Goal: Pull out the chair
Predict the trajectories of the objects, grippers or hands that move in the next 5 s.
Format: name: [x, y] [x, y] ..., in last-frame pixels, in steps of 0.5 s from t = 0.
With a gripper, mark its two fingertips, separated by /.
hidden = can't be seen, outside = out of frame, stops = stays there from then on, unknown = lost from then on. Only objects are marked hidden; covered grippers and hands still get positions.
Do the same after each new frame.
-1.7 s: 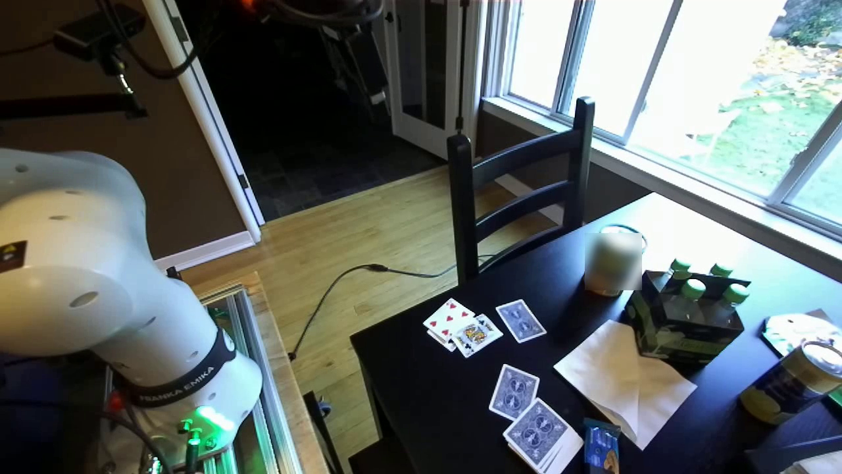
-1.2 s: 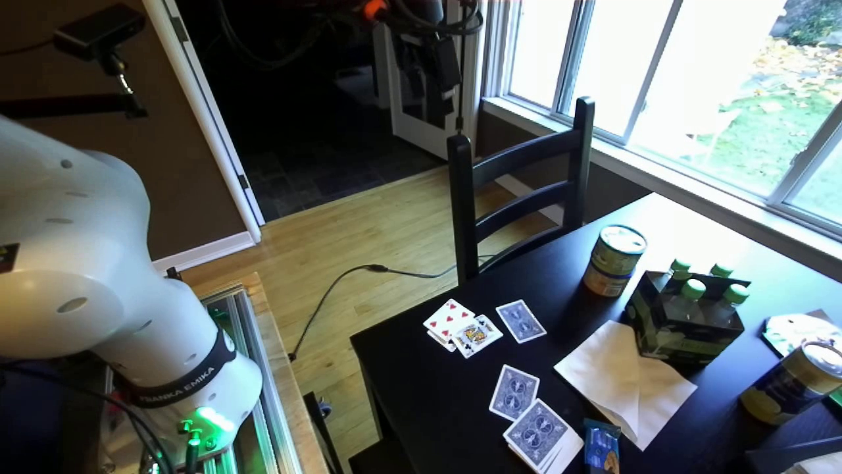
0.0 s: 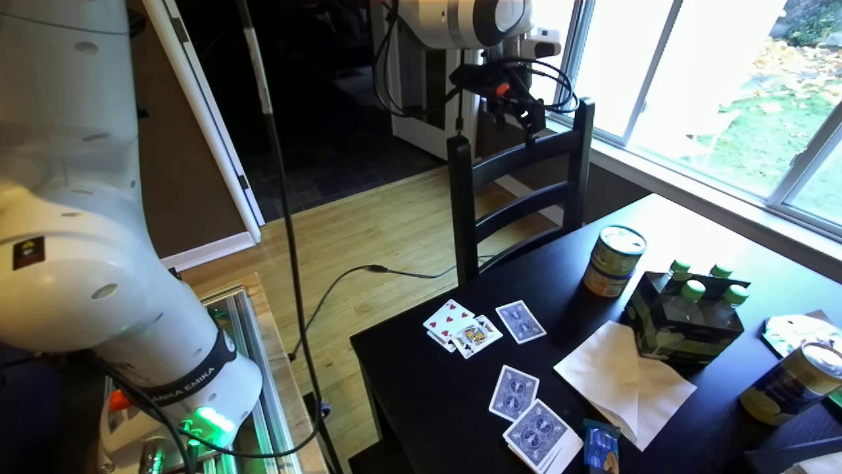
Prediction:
black wooden ladder-back chair: [529, 258] [529, 258] [529, 258] [529, 258] [529, 258] [528, 257] [518, 252] [509, 246] [503, 242] stops
gripper: [530, 145]/[503, 133] [531, 143]/[504, 131] [528, 153]/[502, 142] [526, 157]/[513, 152] [523, 158]/[515, 156] [521, 160]/[513, 159] [507, 155]/[500, 154] [493, 149]/[486, 147] [479, 142]/[473, 140] [481, 136]/[475, 134] [485, 132]/[479, 131]

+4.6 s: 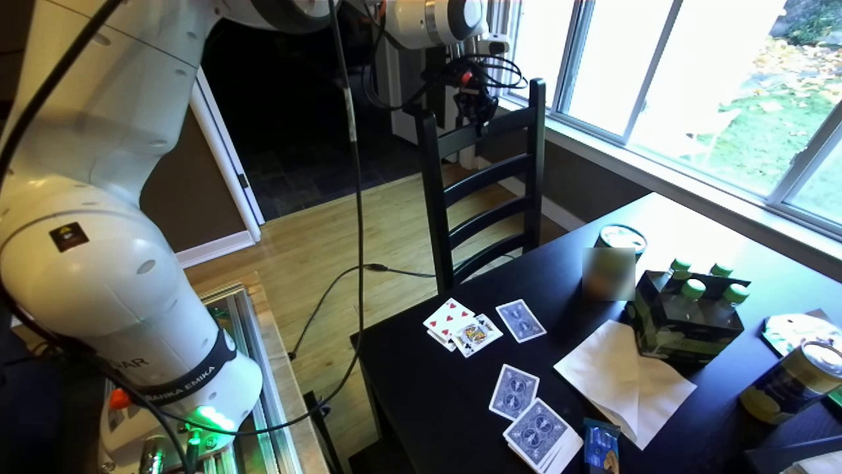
gripper: [482, 135]/[476, 133] [485, 132]/[479, 130] [485, 132]/[480, 131] [484, 131]/[479, 130] [482, 131]/[477, 130] [480, 132]/[475, 130] [479, 132]/[474, 130] [486, 102]/[476, 95] [506, 65]/[493, 53] [524, 48]/[506, 39] [531, 49]/[503, 45]

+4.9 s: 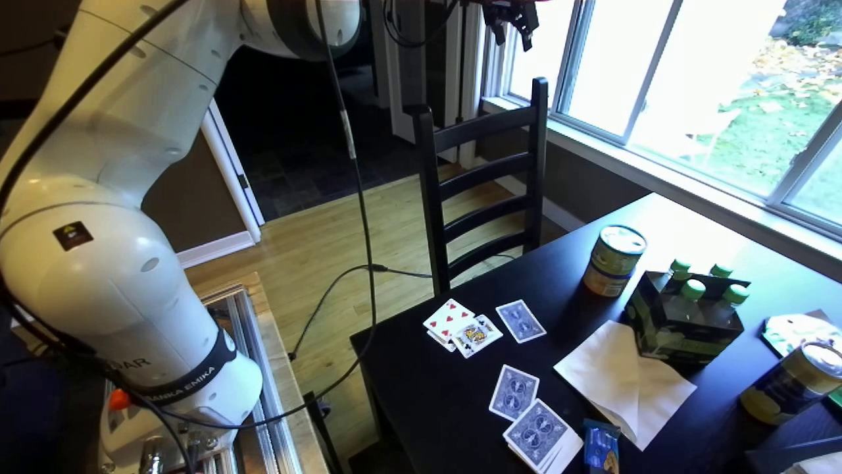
gripper: [528, 48]/[503, 42] [538, 52]/[506, 48] [529, 73]/[500, 60] [500, 91]/[472, 80] [503, 109]/[478, 106] [486, 149]/[479, 144] [477, 159]/[477, 158] [457, 142]/[457, 142] [440, 153]/[440, 153] stops

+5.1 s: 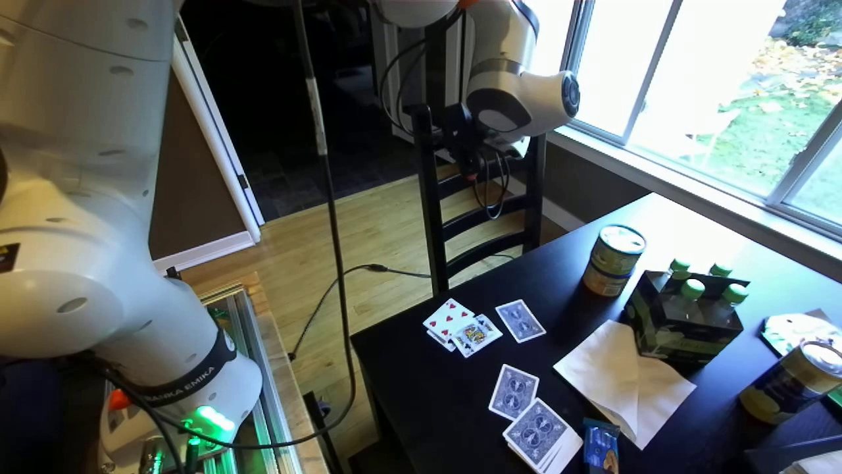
gripper: [438, 149]/[438, 149] [436, 145]/[436, 144] [433, 142]/[433, 142] [439, 143]/[438, 143] [443, 147]/[443, 147] [441, 159]/[441, 159] [464, 185]/[464, 184] [461, 224]/[461, 223] [458, 242]/[458, 241] [449, 241]/[449, 240] [435, 251]/[434, 251]

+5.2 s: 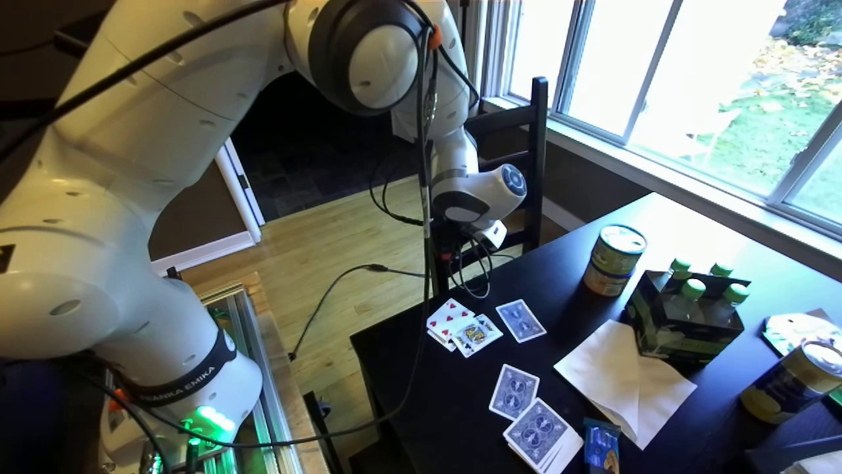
black wooden ladder-back chair: [503, 237] [503, 236] [501, 234] [498, 233] [488, 230] [481, 229] [476, 229] stops
gripper: [435, 252]/[435, 252] [439, 248]/[439, 248] [438, 236]/[438, 236] [433, 226]/[433, 226] [426, 216]/[426, 216] [422, 206]/[422, 206] [417, 197]/[417, 197] [417, 195]/[417, 194] stops

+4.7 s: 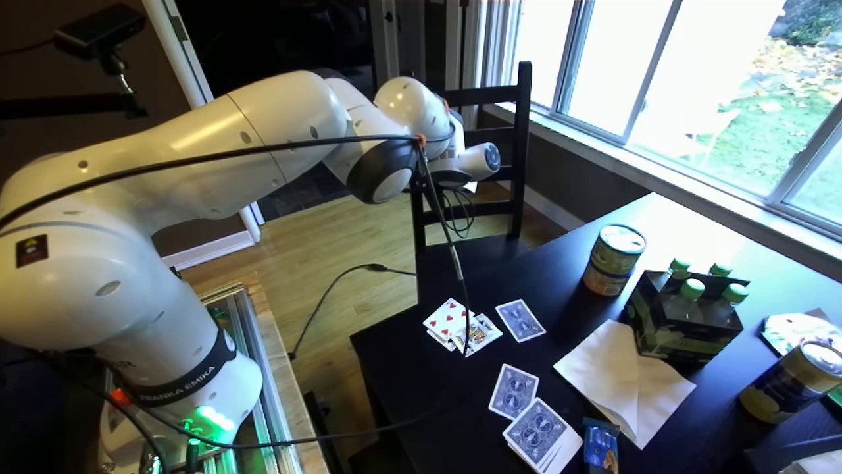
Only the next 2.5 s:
gripper: [415, 190]/[415, 190] [417, 191]/[417, 191] [426, 196]/[426, 196] [437, 193]/[437, 193] [458, 179]/[452, 174] [464, 163]/[447, 153]

